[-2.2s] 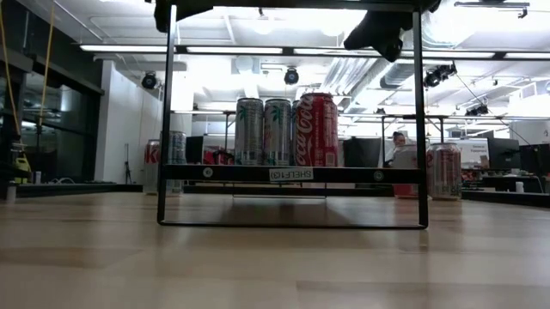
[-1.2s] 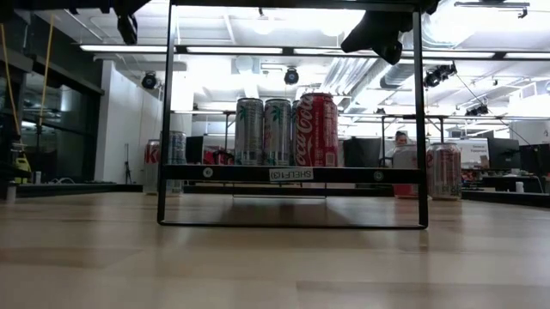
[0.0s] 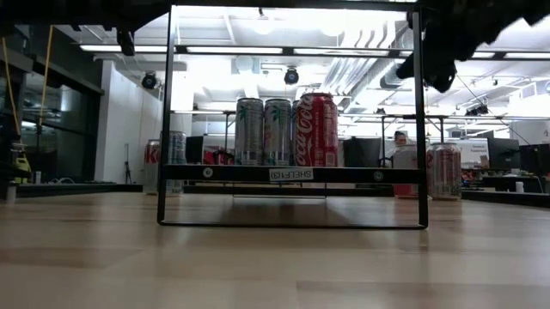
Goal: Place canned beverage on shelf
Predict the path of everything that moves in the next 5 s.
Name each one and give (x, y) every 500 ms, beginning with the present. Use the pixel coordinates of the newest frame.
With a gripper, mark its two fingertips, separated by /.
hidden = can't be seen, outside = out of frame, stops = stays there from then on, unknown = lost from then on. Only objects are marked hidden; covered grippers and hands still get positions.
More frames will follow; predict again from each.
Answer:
red Coca-Cola can: (316, 134) (316, 134) (316, 134) (309, 133) (305, 132) (303, 132) (292, 133) (283, 134) (280, 135) (272, 136) (267, 137)
robot's right gripper: (396, 76)/(396, 76) (371, 113)/(371, 113) (343, 129)/(343, 129) (330, 127)/(330, 127) (329, 125)/(329, 125) (325, 116)/(325, 116) (309, 110)/(309, 110) (286, 122)/(286, 122) (297, 124)/(297, 124) (289, 116)/(289, 116) (286, 117)/(286, 117)

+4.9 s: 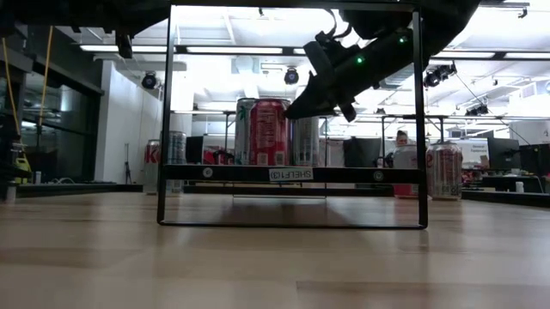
red Coca-Cola can: (269, 137) (257, 138) (250, 139) stops
robot's right gripper: (287, 115)/(287, 115) (267, 126)/(267, 126) (263, 128)/(263, 128) (266, 127)/(266, 127) (261, 124)/(261, 124) (305, 37)/(305, 37) (324, 2)/(324, 2) (324, 1)/(324, 1) (324, 2)/(324, 2) (324, 2)/(324, 2) outside/(328, 24)

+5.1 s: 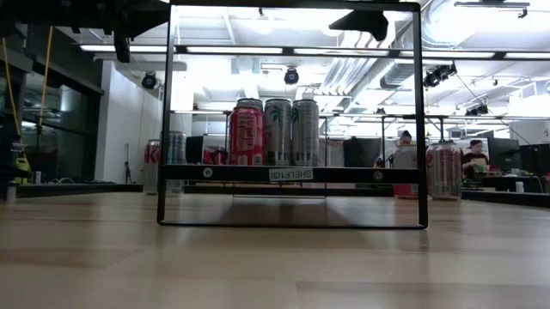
red Coca-Cola can: hidden hidden hidden hidden hidden hidden hidden hidden hidden (508, 153) (434, 159)
robot's left gripper: (174, 15)/(174, 14) (175, 15)/(175, 15) (174, 29)/(174, 29) stops
robot's right gripper: outside/(328, 26) outside/(330, 32) outside/(345, 31) outside outside outside outside outside outside (463, 126)/(501, 131) (411, 132)/(445, 138)

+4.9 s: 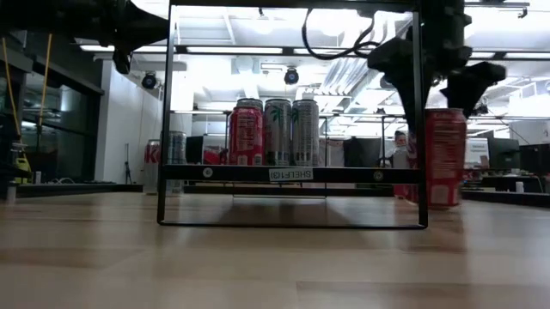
red Coca-Cola can: (436, 159) (426, 159) (419, 160) (420, 162) (420, 163) (420, 163) (420, 163) (420, 163) (411, 130) (357, 96) (303, 114)
robot's right gripper: (416, 132)/(451, 137) (404, 134)/(437, 140) (403, 134)/(435, 139) (397, 133)/(436, 139) (387, 101)/(402, 114) (422, 82)/(405, 97) (433, 116)/(406, 124) (435, 144)/(412, 149) (425, 131)/(411, 138) (352, 62)/(355, 74) (298, 99)/(305, 102)

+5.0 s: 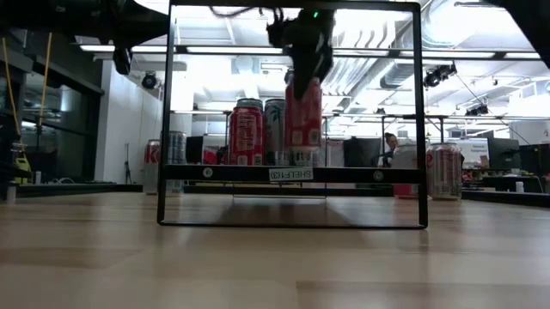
red Coca-Cola can: (303, 114) (298, 132) (290, 140) (289, 140) (289, 140) (289, 140) (289, 140) (289, 140) (288, 141) (282, 141) (281, 142)
robot's right gripper: (298, 99)/(305, 102) (290, 114)/(299, 117) (283, 119)/(294, 122) (295, 97)/(302, 103) (336, 103)/(342, 107) (296, 125)/(297, 125) (299, 131)/(299, 131) (310, 140)/(310, 140) (308, 137)/(308, 137) (303, 131)/(303, 131) (305, 120)/(305, 120)

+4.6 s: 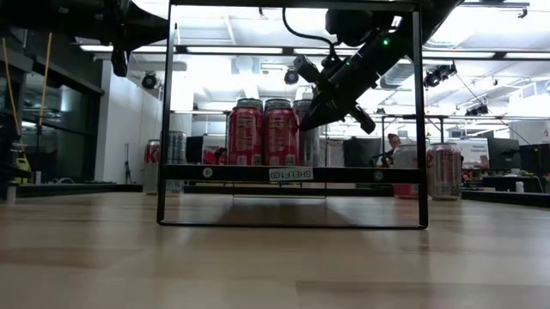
robot's left gripper: (175, 33)/(175, 33) (175, 32)/(175, 32) (194, 1)/(194, 1) (196, 2)/(196, 2) (195, 2)/(195, 2) (194, 17)/(194, 16) (193, 18)/(193, 18) stops
robot's right gripper: (301, 128)/(301, 128) (314, 107)/(314, 107) (341, 16)/(341, 16) (336, 21)/(336, 21) (336, 20)/(336, 20) (336, 20)/(336, 20) outside outside outside outside outside

